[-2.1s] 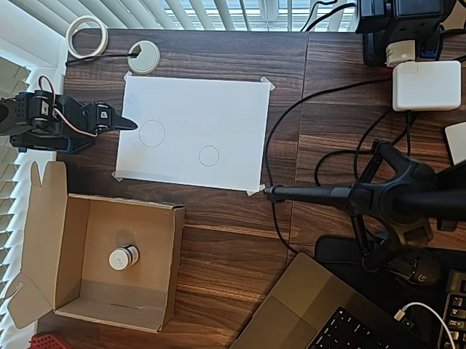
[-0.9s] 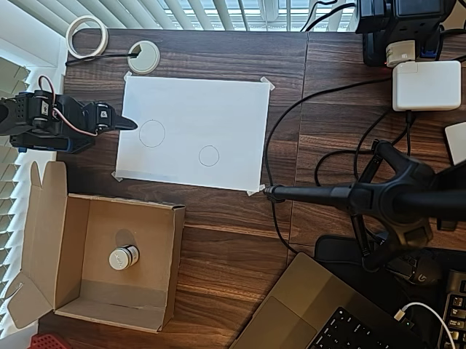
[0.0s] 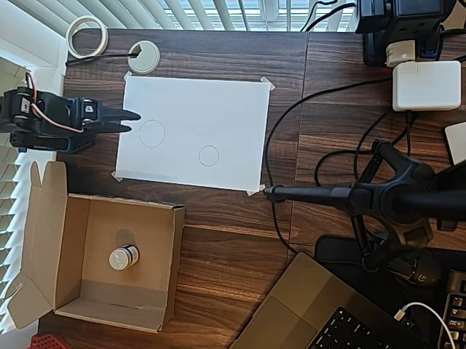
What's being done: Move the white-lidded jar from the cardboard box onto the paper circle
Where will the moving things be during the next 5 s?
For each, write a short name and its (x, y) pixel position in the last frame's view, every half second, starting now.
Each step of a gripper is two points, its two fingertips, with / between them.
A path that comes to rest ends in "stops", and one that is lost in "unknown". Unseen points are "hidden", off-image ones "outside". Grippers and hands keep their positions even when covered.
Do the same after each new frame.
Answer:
white-lidded jar: (124, 257) (124, 257) (124, 257) (124, 257) (124, 257) (124, 257) (126, 258) (124, 264) (132, 253) (164, 204) (192, 162)
gripper: (133, 130)/(141, 120) (118, 152)/(129, 135) (122, 251)/(146, 235) (113, 281)/(140, 261) (119, 279)/(143, 259) (123, 272)/(144, 253) (128, 267)/(143, 253) (131, 268)/(145, 255) (108, 294)/(127, 277) (176, 218)/(186, 197) (200, 175)/(203, 156)

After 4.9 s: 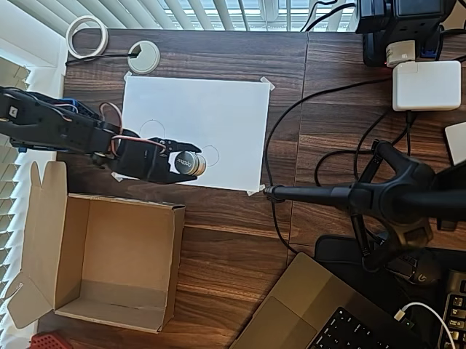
white-lidded jar: (190, 164) (200, 155) (204, 152) (205, 156) stops
gripper: (198, 177)/(202, 157) (207, 169)/(210, 151) (212, 161)/(214, 143) (213, 168)/(215, 149) (213, 167)/(215, 148) (214, 167)/(216, 147) (218, 168)/(223, 139) (201, 155)/(208, 122) (168, 133)/(168, 120) (157, 130)/(157, 129) (151, 129)/(151, 129)

